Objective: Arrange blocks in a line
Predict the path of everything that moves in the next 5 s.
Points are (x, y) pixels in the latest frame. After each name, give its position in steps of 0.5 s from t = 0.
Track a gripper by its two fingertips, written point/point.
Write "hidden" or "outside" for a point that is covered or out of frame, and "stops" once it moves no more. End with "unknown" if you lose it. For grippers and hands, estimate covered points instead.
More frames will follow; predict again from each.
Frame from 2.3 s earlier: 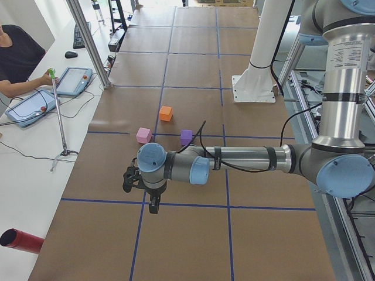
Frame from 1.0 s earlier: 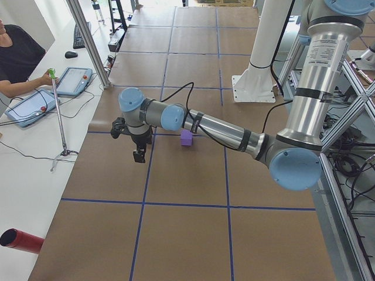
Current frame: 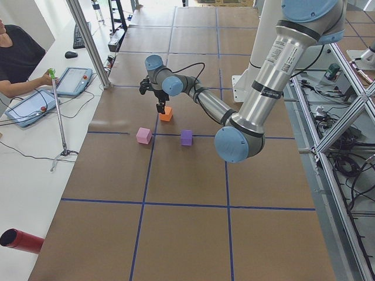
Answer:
orange block: (166, 114) (166, 114) (166, 114) (166, 114) (166, 114) (166, 114) (166, 114) (164, 113) (162, 112) (160, 112) (162, 121)
black robot gripper: (161, 114)/(162, 108) (162, 114)/(163, 108) (163, 115)/(164, 109) (163, 117)/(164, 111) (164, 118)/(165, 112) (165, 118)/(166, 112) (164, 119)/(165, 114) (162, 118)/(163, 113) (160, 117)/(162, 112) (158, 117)/(160, 111) (160, 126)/(162, 120)

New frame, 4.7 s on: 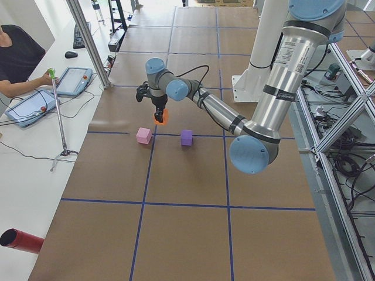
orange block: (161, 117) (163, 123) (164, 129) (166, 133) (168, 136) (168, 137) (168, 138) (168, 138) (168, 138) hidden hidden
black robot gripper: (159, 122)/(161, 116) (161, 128)/(163, 122) (163, 135)/(165, 128) (165, 138)/(167, 132) (167, 141)/(168, 135) (167, 142)/(168, 136) (165, 142)/(166, 135) (163, 142)/(164, 135) (155, 141)/(157, 134) (142, 157)/(144, 150) (126, 188)/(130, 181)

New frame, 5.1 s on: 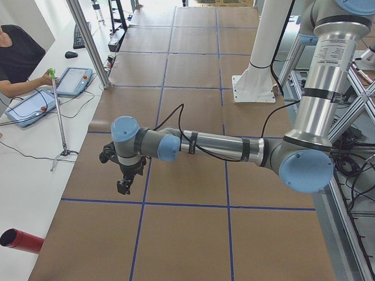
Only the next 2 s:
black robot gripper: (123, 194)/(127, 186) (137, 223)/(141, 214) (141, 221)/(145, 212) (144, 213)/(147, 205) (146, 208)/(149, 200)

